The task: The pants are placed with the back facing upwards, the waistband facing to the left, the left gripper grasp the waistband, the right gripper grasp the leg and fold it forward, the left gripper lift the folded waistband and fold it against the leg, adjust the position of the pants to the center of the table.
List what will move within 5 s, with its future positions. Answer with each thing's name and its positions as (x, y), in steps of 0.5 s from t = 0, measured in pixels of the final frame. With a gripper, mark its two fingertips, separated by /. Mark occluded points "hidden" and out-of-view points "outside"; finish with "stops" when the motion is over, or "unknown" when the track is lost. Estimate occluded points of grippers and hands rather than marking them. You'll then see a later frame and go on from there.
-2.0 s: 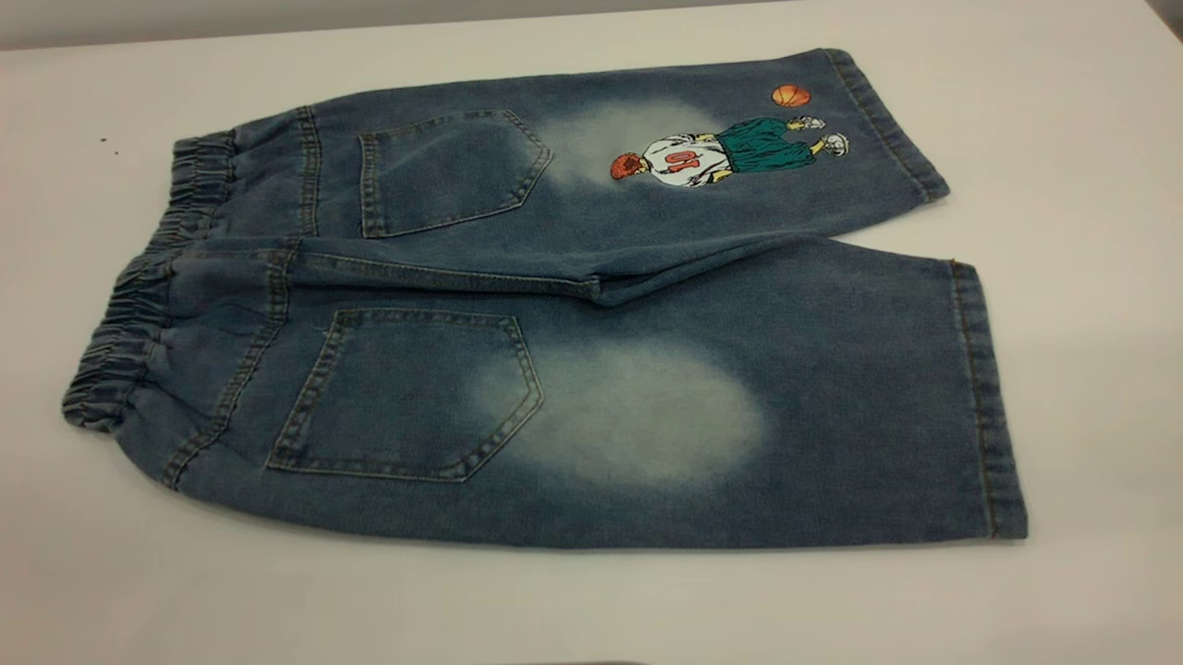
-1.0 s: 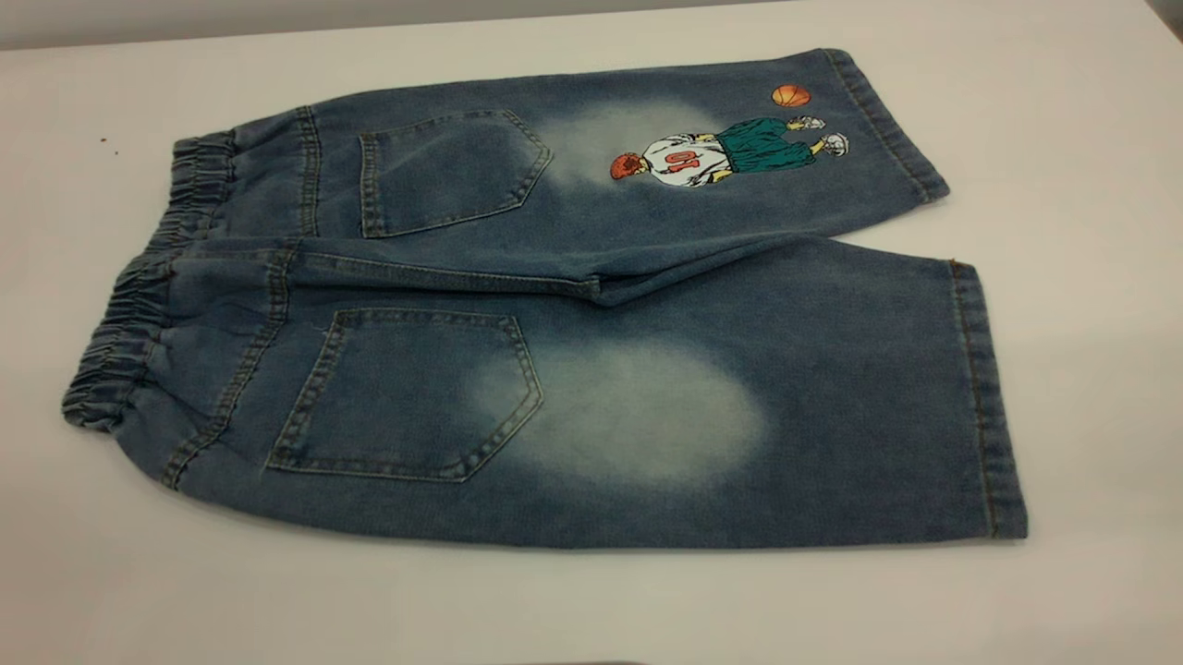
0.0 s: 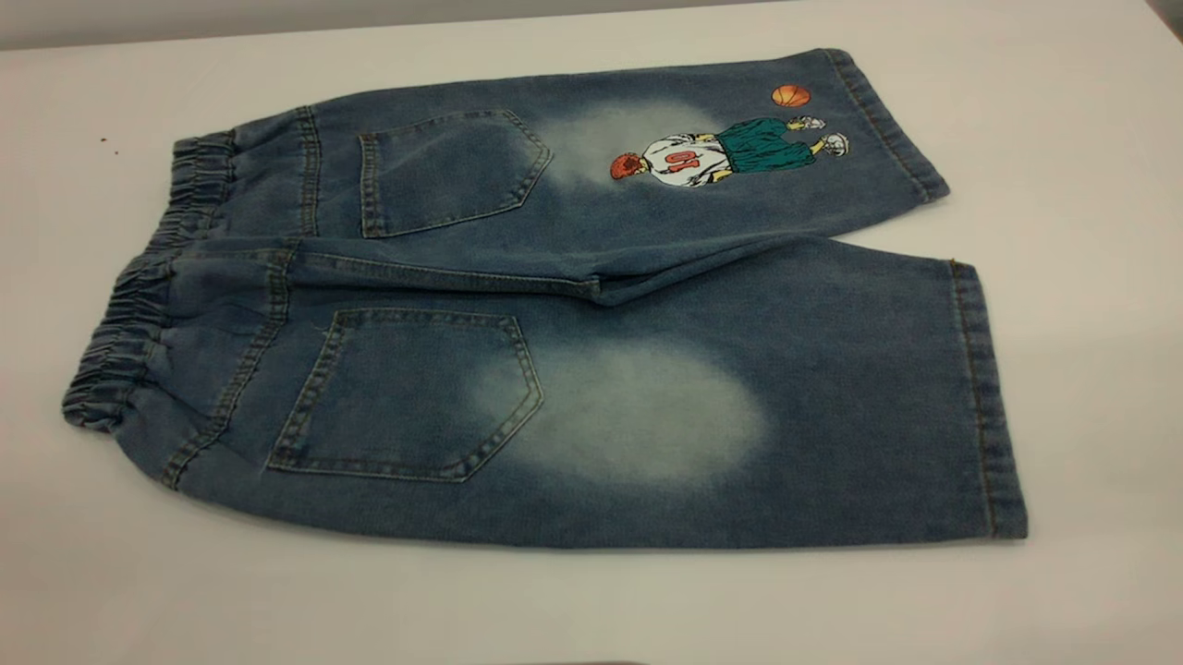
robot's left gripper: outside outside outside outside/(24, 346) (15, 401)/(105, 375) (64, 406)/(147, 376) (98, 419)/(158, 397) (156, 351)/(170, 347) (146, 317)/(160, 313) stops
robot's right gripper: outside outside outside (1153, 149)/outside (1150, 137)/outside (1152, 132)/outside (1149, 145)/outside (1060, 401)/(1143, 445) (949, 464)/(1017, 515) (918, 483)/(981, 535) (887, 403)/(933, 445)

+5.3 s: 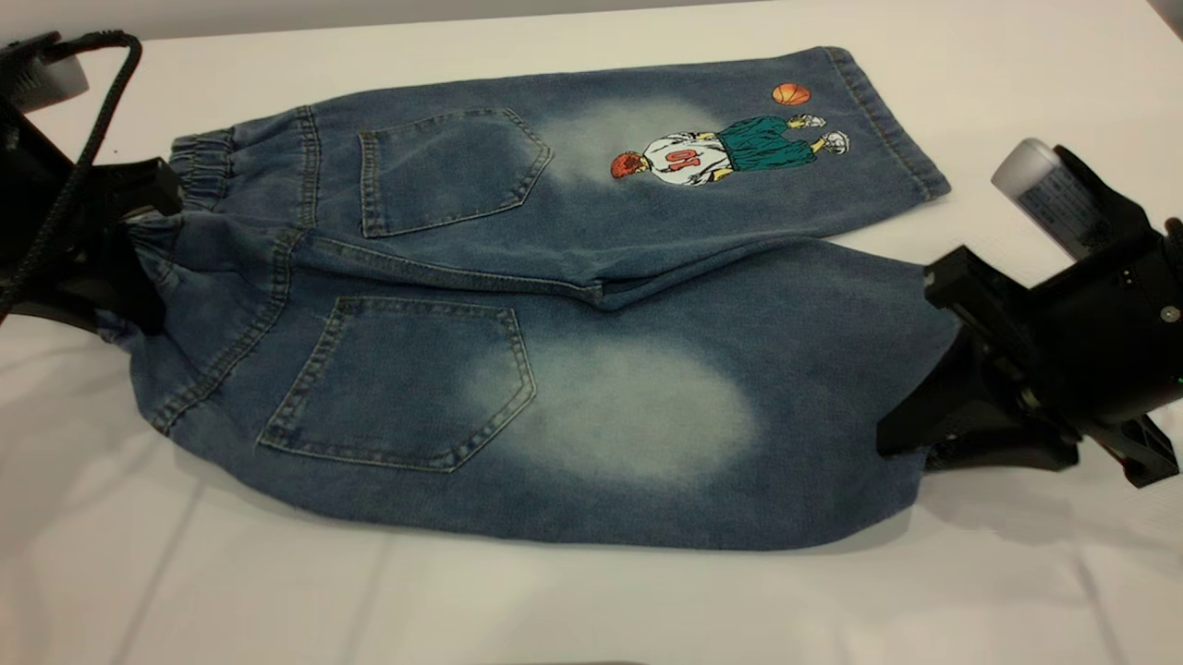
blue denim pants: (547, 301) (529, 250) (511, 199) (492, 148) (488, 135) (489, 135) (485, 140) (501, 147) (503, 148) (508, 144) (515, 139)
robot's left gripper: (147, 322)/(161, 317) (143, 295)/(158, 289) (85, 186)/(96, 173) (149, 109)/(154, 95) (191, 121)/(193, 108) (182, 124)/(185, 110) (188, 136)/(212, 79) (129, 91)/(175, 27) (63, 214)/(121, 158) (131, 237)/(177, 174) (156, 250)/(195, 185)
robot's right gripper: (899, 432)/(906, 439) (766, 186)/(768, 191) outside outside (775, 23)/(776, 28) (798, 34)/(799, 40) (777, 11)/(792, 56) outside outside stops

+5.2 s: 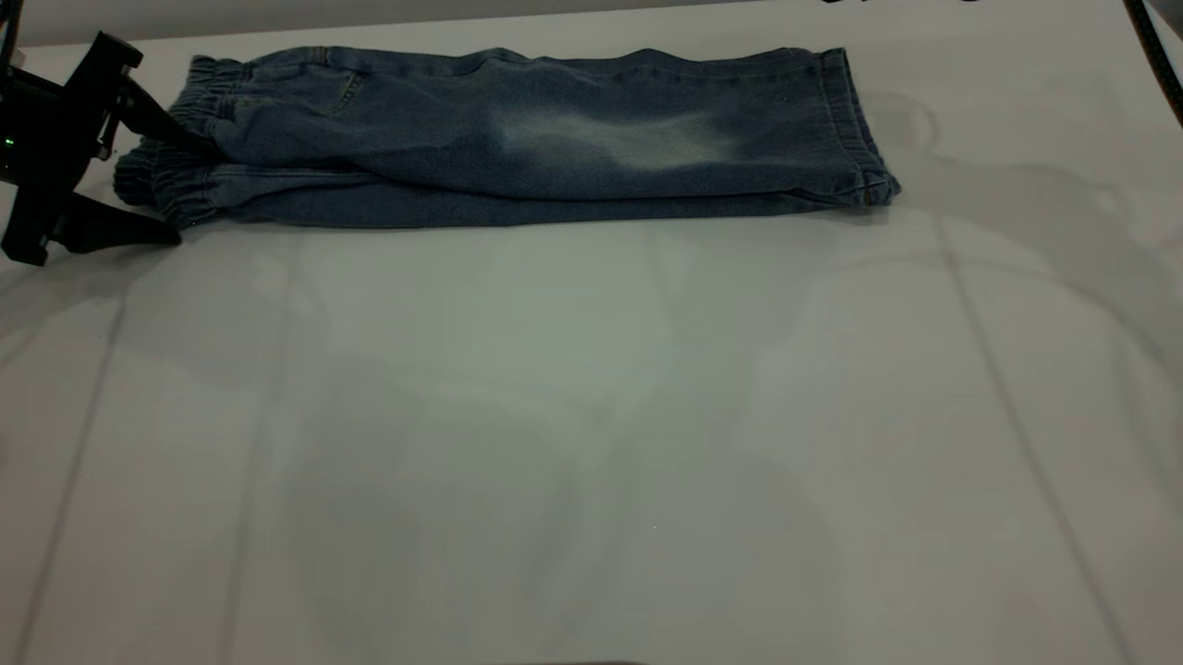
blue denim pants: (518, 137) (519, 133) (489, 126) (472, 117) (500, 121) (531, 127) (566, 150) (609, 183) (624, 194) stops
robot's left gripper: (161, 247)/(195, 185) (168, 218)/(172, 211) (137, 37)/(143, 31) outside outside outside outside (622, 38)/(631, 36) (702, 124)/(726, 121) outside outside
robot's right gripper: outside outside outside (446, 95)/(505, 143) (485, 15)/(547, 56) (560, 141)/(623, 161) outside outside outside outside (645, 76)/(706, 42)

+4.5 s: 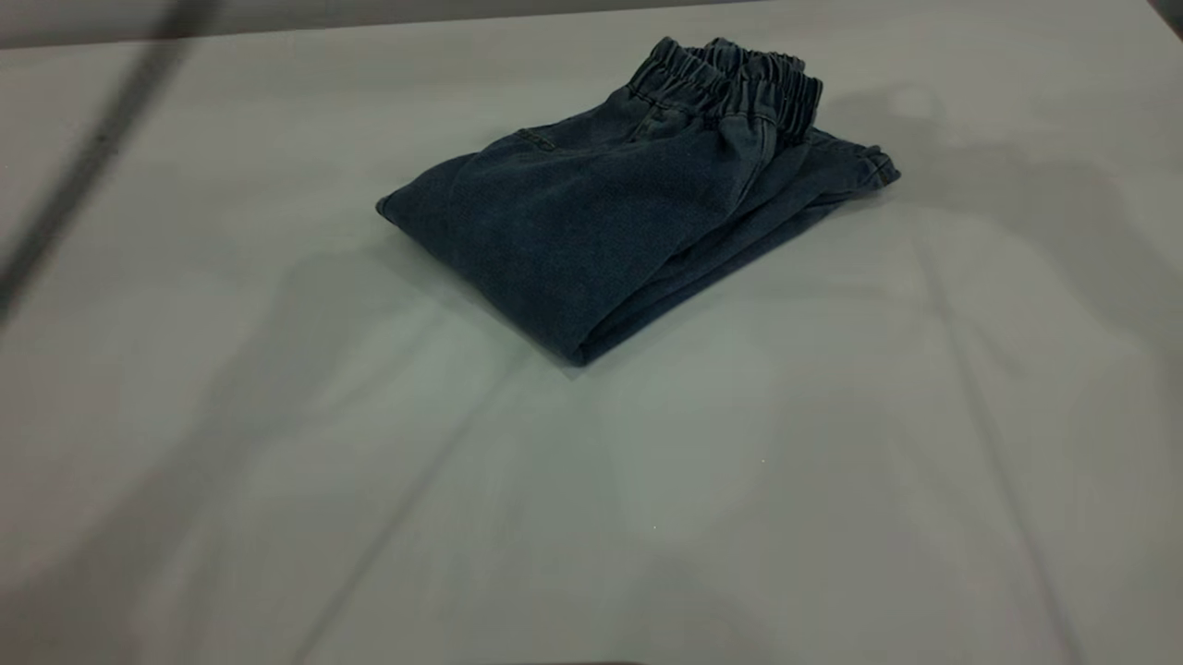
blue denim pants: (627, 194) (627, 194) (632, 231) (548, 281) (577, 275) (614, 267) stops
robot's right gripper: outside (644, 84)/(704, 49) (673, 232)/(735, 202) (524, 210)/(598, 229) (672, 215)/(747, 225) (646, 212)/(712, 244) (661, 102)/(731, 132) outside outside outside outside

